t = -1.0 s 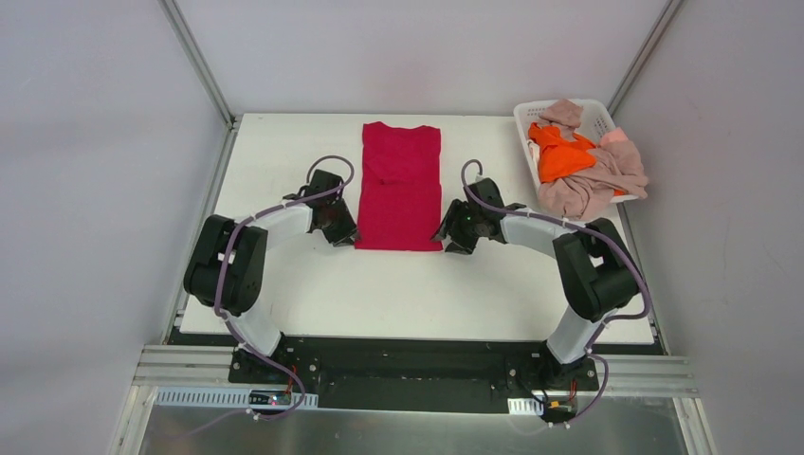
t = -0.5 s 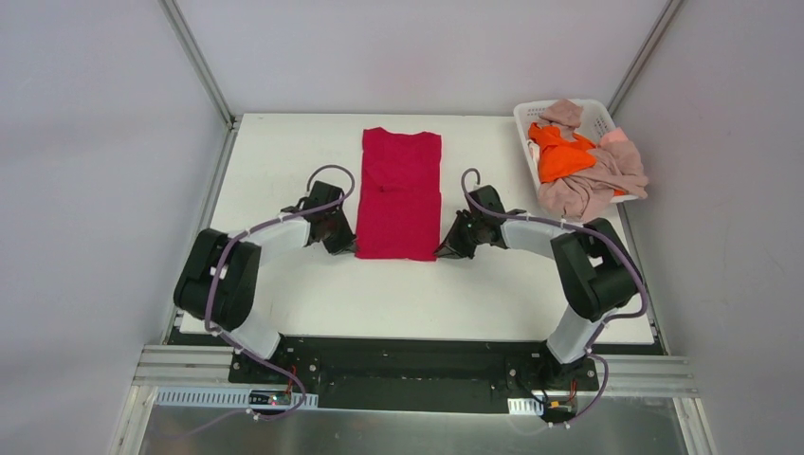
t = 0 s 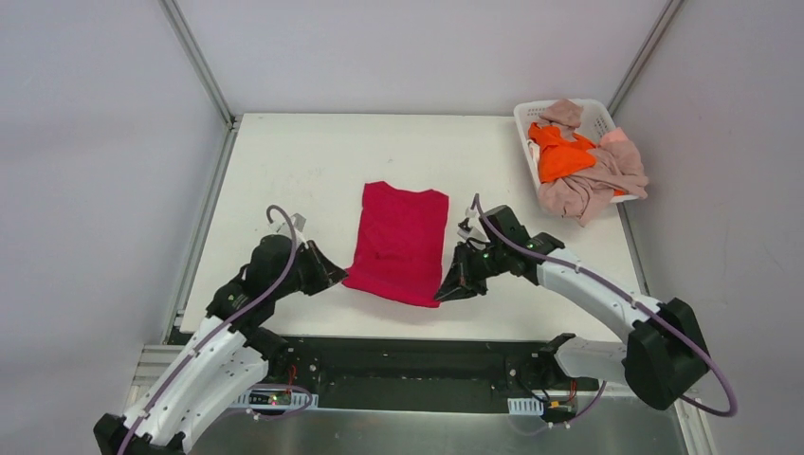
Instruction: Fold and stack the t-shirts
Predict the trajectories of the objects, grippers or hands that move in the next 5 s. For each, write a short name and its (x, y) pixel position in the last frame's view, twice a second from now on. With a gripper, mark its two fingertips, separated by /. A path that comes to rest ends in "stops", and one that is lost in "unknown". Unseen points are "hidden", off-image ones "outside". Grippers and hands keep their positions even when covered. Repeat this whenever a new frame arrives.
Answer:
robot's left gripper: (345, 272)/(345, 272) (338, 264)/(339, 264) (341, 221)/(341, 221) (352, 195)/(352, 195) (357, 190)/(357, 190) (354, 190)/(367, 185) (349, 191)/(381, 180) (368, 204)/(397, 195) (373, 218)/(401, 207) (367, 223)/(396, 212) (369, 201)/(398, 189)
robot's right gripper: (436, 299)/(436, 299) (439, 287)/(439, 287) (443, 241)/(443, 241) (451, 221)/(451, 221) (448, 215)/(448, 215) (448, 207)/(454, 215) (447, 197)/(467, 221) (421, 204)/(444, 223) (423, 194)/(444, 213) (425, 192)/(448, 209) (413, 238)/(434, 257)

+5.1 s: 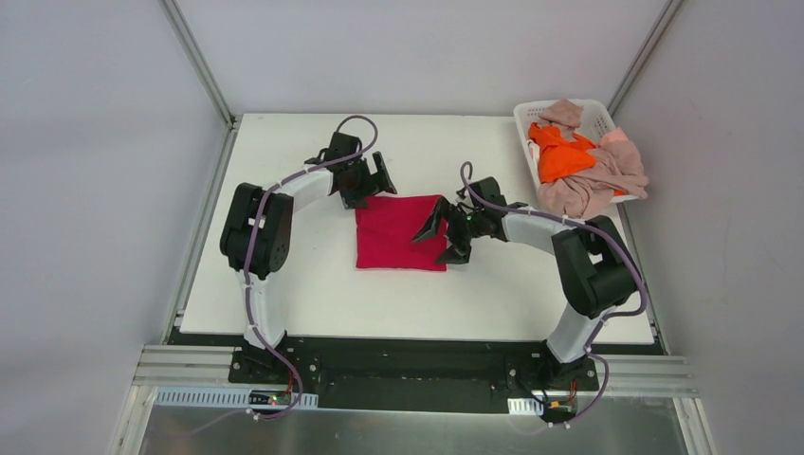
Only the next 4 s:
red t-shirt: (401, 233) (401, 233) (401, 233) (396, 229) (357, 203) (303, 174) (276, 163) stops
robot's left gripper: (366, 203)/(394, 191) (365, 202)/(392, 190) (343, 214)/(372, 203) (367, 231)/(368, 231) (320, 192)/(320, 192) (272, 162)/(272, 162) (246, 153)/(247, 153) (230, 154)/(258, 150) (263, 164)/(302, 152)
robot's right gripper: (413, 241)/(435, 260) (418, 242)/(441, 261) (437, 235)/(463, 250) (443, 238)/(471, 254) (454, 246)/(484, 259) (462, 243)/(493, 257) (465, 242)/(496, 255) (466, 240)/(497, 254) (476, 231)/(506, 248)

